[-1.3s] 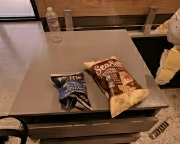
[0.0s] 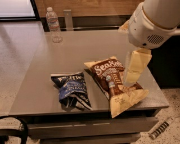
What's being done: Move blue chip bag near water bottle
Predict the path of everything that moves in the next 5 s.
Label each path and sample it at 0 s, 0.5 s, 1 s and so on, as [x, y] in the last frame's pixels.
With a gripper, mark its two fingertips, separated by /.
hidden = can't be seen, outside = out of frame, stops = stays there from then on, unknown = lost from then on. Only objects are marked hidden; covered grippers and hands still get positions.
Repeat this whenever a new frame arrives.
blue chip bag: [73, 90] [73, 90] [73, 90] [73, 90] [73, 90] [72, 90] [71, 89] [70, 88] [70, 87] [75, 81] [83, 69]
robot gripper with yellow fingers: [128, 84]/[119, 30] [107, 92]/[95, 36] [89, 99]/[78, 43] [84, 107]/[74, 53] [82, 116]/[72, 64] [78, 115]/[71, 71] [76, 109]/[71, 78] [74, 102]/[72, 86] [74, 98]/[72, 89] [79, 92]/[77, 83] [87, 80]/[85, 71]

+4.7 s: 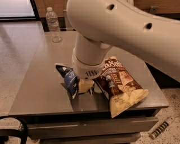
blue chip bag: [77, 78] [87, 63] [100, 44] [103, 36] [101, 33] [98, 32] [90, 29] [84, 27] [81, 28] [81, 30] [80, 31]
robot gripper with yellow fingers: [81, 90]/[79, 81] [92, 74]/[90, 64] [107, 55]/[102, 44] [109, 46]/[106, 36] [106, 43]/[103, 34] [101, 41]/[99, 32] [93, 37]/[91, 30] [86, 35]/[85, 28] [83, 36]/[81, 29] [82, 37]/[81, 30] [82, 39]/[80, 31]

